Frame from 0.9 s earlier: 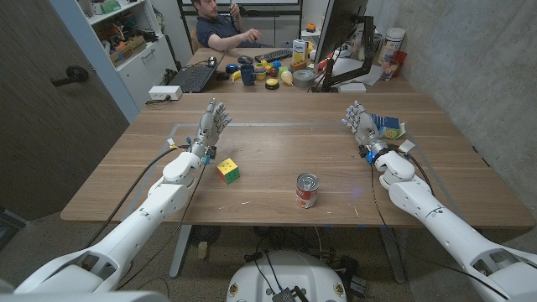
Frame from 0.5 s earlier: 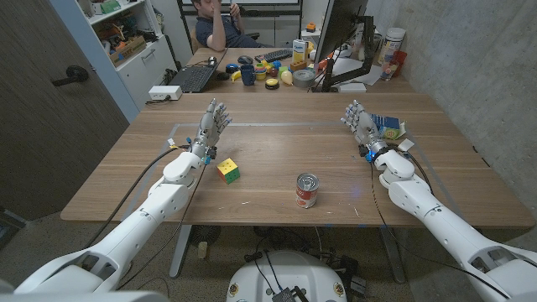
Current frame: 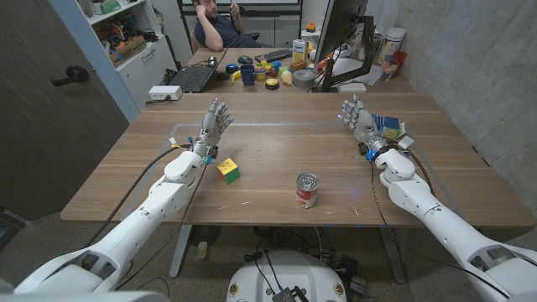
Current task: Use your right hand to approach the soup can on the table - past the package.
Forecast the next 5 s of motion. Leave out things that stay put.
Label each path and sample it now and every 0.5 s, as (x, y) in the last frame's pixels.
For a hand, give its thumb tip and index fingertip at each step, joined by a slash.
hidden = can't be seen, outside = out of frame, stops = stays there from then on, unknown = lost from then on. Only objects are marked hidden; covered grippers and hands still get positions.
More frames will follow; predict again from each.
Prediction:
left robot hand: (216, 99)/(224, 103) (219, 98)/(227, 102) (221, 97)/(229, 102) (224, 96)/(230, 101) (226, 94)/(233, 100) (229, 93)/(236, 99) (230, 92)/(239, 98) (234, 91)/(242, 98) (237, 91)/(244, 98) stops
right robot hand: (354, 96)/(345, 102) (347, 88)/(339, 92) (334, 83)/(325, 87) (321, 87)/(314, 86) (309, 97)/(305, 91) (295, 111)/(296, 99) (285, 128)/(291, 110) (281, 145)/(293, 123) (285, 159)/(300, 137) (285, 169)/(301, 149) (283, 176)/(299, 156)
human hand on the left: (201, 8)/(198, 3) (206, 13)/(210, 11) stops

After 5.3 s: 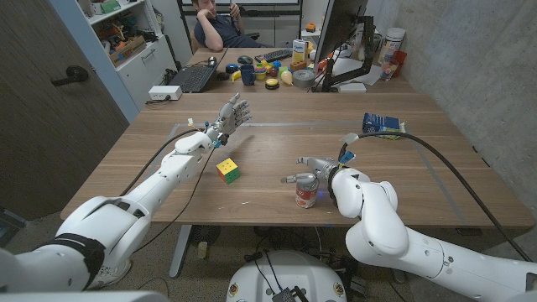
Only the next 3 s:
human hand on the left: (207, 13)/(212, 13) (236, 30)/(243, 30) (255, 46)/(262, 49) (255, 49)/(261, 54) stops

